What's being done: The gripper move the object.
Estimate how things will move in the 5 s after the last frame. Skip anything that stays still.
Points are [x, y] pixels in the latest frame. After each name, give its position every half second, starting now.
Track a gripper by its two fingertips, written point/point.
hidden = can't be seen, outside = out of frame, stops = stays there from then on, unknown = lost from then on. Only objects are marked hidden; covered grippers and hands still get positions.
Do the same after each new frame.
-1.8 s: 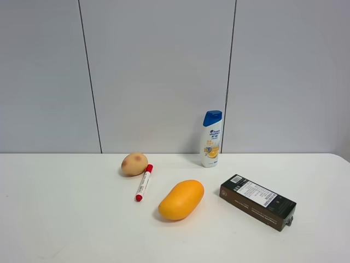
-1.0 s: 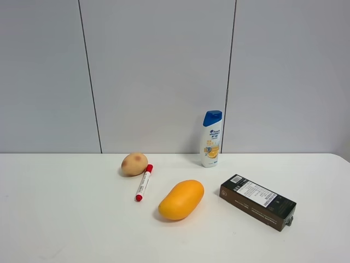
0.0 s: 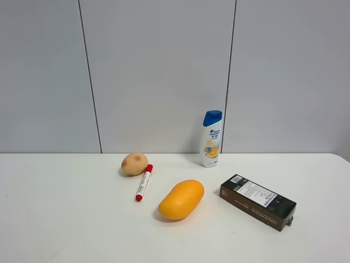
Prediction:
black robot gripper: outside outside [66, 103]/[113, 105] [124, 126]/[174, 130] [140, 156]/[190, 172] [148, 160]/[193, 182] [155, 168]/[197, 192] [160, 179]/[200, 201] [165, 189]/[204, 211] [168, 194]/[204, 215] [169, 189]/[201, 208]

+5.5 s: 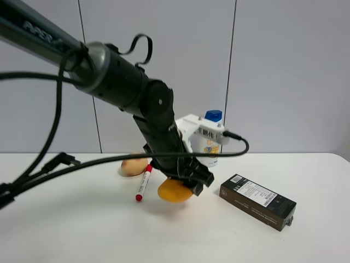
orange mango: [179, 184] [138, 143] [98, 136] [83, 165] [90, 186] [95, 186] [98, 185] stops
black robot gripper: [168, 178]/[199, 194] [127, 140]/[159, 151] [86, 137]/[119, 141] [70, 168]/[102, 168] [76, 190]/[107, 188] [80, 188]/[115, 186] [82, 183]/[123, 180] [79, 153]/[121, 151] [55, 87]/[99, 89] [22, 67]/[72, 69] outside

